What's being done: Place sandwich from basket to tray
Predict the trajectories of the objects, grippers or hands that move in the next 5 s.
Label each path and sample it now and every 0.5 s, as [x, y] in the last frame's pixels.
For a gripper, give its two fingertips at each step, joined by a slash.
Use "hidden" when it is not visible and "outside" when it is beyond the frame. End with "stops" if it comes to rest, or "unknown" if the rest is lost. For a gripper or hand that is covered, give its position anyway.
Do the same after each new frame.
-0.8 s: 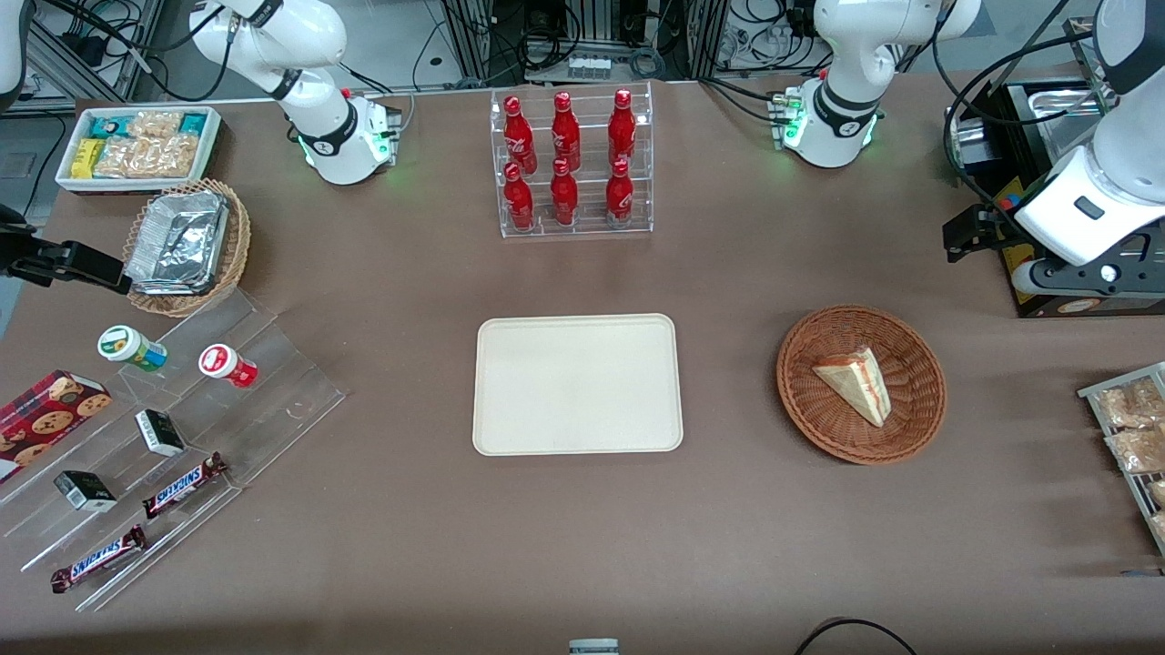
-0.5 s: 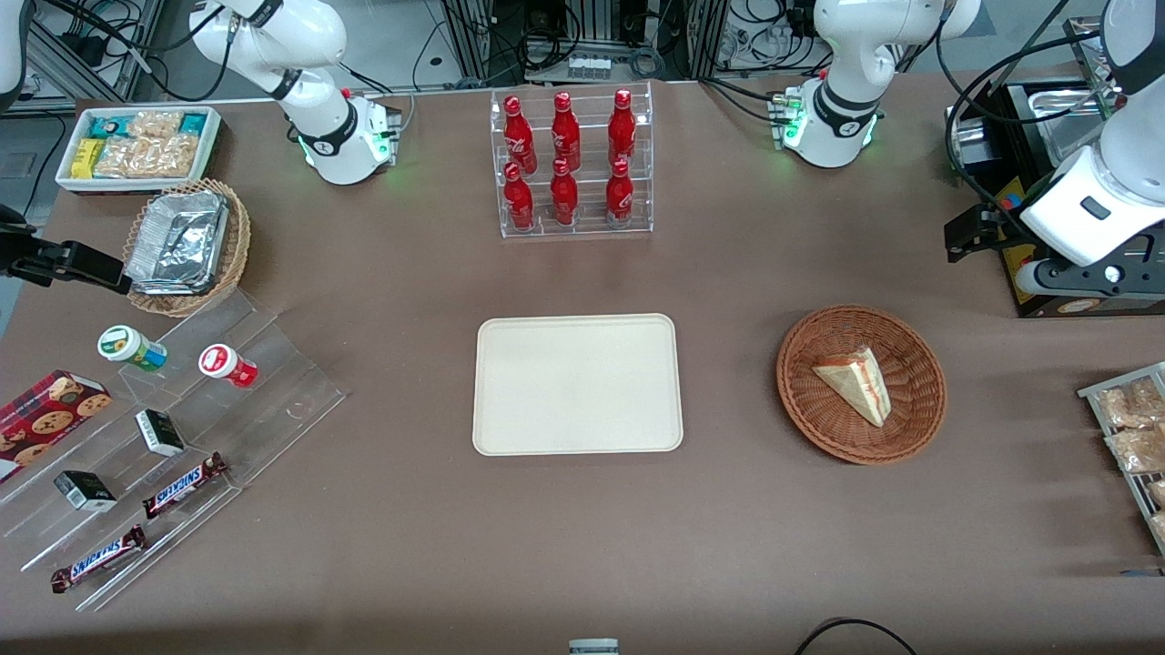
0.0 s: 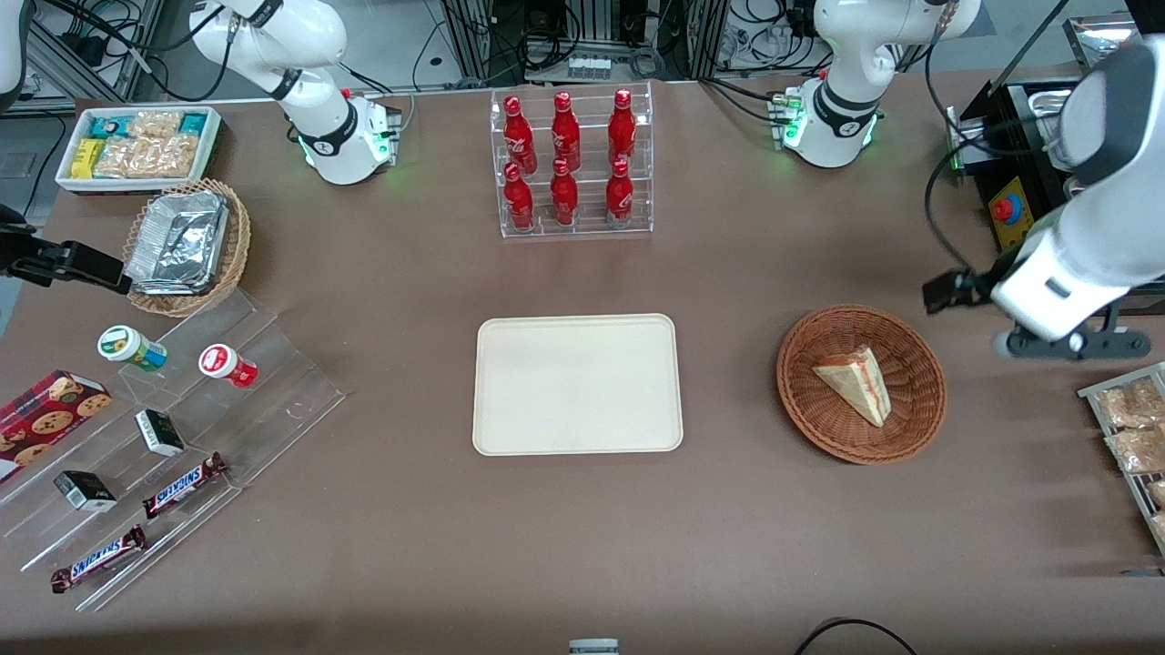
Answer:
triangular sandwich: [857, 384] [857, 384] [857, 384] [857, 384] [866, 386] [844, 378] [757, 366] [652, 374] [582, 382] [581, 388] [581, 393]
gripper: [933, 305]/[1006, 305] [881, 373]/[931, 349] [852, 378]/[890, 349] [842, 378]/[873, 353] [852, 382]/[860, 374] [864, 358]/[873, 352] [723, 317]/[735, 314] [615, 322]/[624, 322] [582, 359]/[590, 359] [579, 374]/[591, 373] [561, 370]/[610, 368]

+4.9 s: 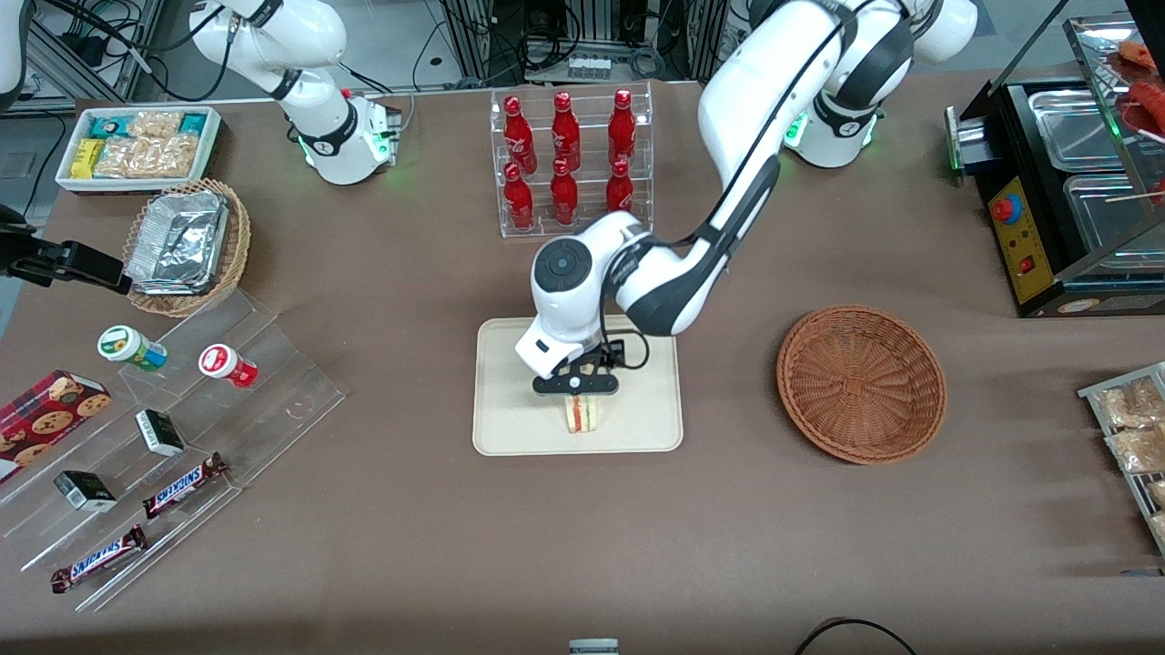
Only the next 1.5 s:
gripper: [561, 374]/[604, 372] [620, 340]/[681, 326] [769, 308]/[839, 291] [921, 302]/[997, 292]

